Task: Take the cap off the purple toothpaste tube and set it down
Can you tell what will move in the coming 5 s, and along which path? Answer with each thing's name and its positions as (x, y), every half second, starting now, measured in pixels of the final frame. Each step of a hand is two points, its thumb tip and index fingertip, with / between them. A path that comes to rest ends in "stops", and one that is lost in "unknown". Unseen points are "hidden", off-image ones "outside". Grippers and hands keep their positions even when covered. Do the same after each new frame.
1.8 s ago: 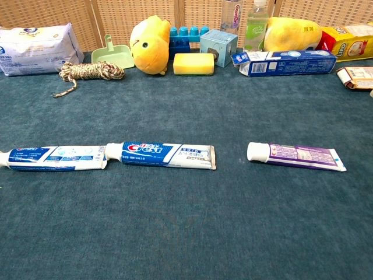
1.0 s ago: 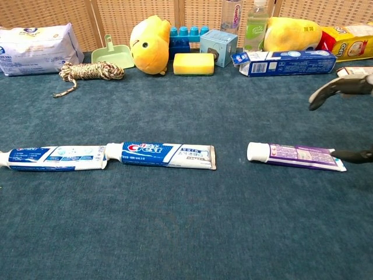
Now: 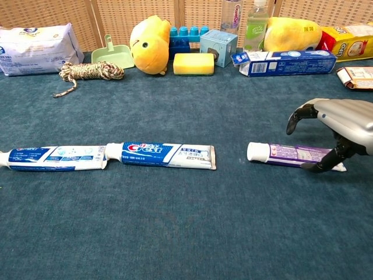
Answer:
purple toothpaste tube: (296, 156) (294, 154) (293, 153) (291, 150) (289, 143) (299, 131) (308, 120) (304, 124) (275, 132) (239, 140) (214, 147)
left robot hand: outside outside outside outside outside outside outside (0, 96)/(27, 41) (42, 120)/(74, 64) (87, 137)/(119, 85) (123, 150)/(152, 106)
right robot hand: (301, 166)/(288, 133) (309, 163)/(298, 135) (306, 164)/(294, 139) (301, 163)/(290, 140) (294, 153)/(289, 133) (301, 140)/(300, 121) (310, 127)/(310, 110) (309, 130)/(307, 114) (283, 138)/(284, 124) (251, 146)/(254, 133) (228, 153)/(234, 139)

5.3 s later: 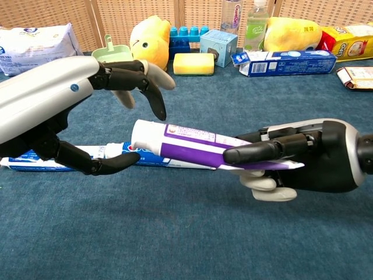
purple toothpaste tube: (210, 149) (213, 146) (215, 144) (220, 144) (224, 143) (225, 141) (229, 143) (225, 136) (216, 127) (203, 117) (204, 120)
left robot hand: (139, 156)/(163, 119) (138, 150)/(159, 118) (143, 151)/(167, 115) (147, 150)/(169, 119) (147, 151)/(169, 121) (146, 152)/(168, 121) (141, 147)/(161, 122) (138, 136)/(175, 105) (130, 123)/(174, 51) (133, 130)/(177, 67) (139, 119)/(173, 79)
right robot hand: (224, 156)/(231, 142) (227, 152)/(234, 140) (229, 151)/(236, 138) (234, 150)/(241, 138) (242, 148)/(248, 136) (245, 145)/(249, 134) (250, 145)/(252, 133) (247, 138)/(249, 127) (240, 128)/(247, 124) (230, 120)/(240, 118) (232, 126)/(241, 125)

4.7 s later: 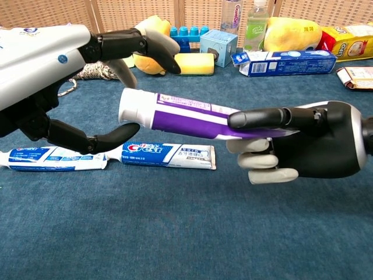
purple toothpaste tube: (200, 117) (206, 122) (215, 137) (219, 155) (224, 154) (252, 119) (275, 89) (274, 97) (271, 111) (272, 113) (273, 114)
left robot hand: (139, 126)/(178, 72) (139, 115)/(170, 83) (133, 102)/(164, 72) (132, 95)/(163, 65) (108, 80)/(140, 41) outside outside outside outside outside outside
right robot hand: (228, 120)/(238, 119) (234, 130)/(243, 128) (238, 145)/(245, 137) (240, 161)/(241, 147) (242, 158)/(243, 143) (264, 124)/(271, 113) (282, 95)/(292, 82) (295, 69)/(300, 52) (313, 54)/(312, 29) (346, 77)/(335, 49) outside

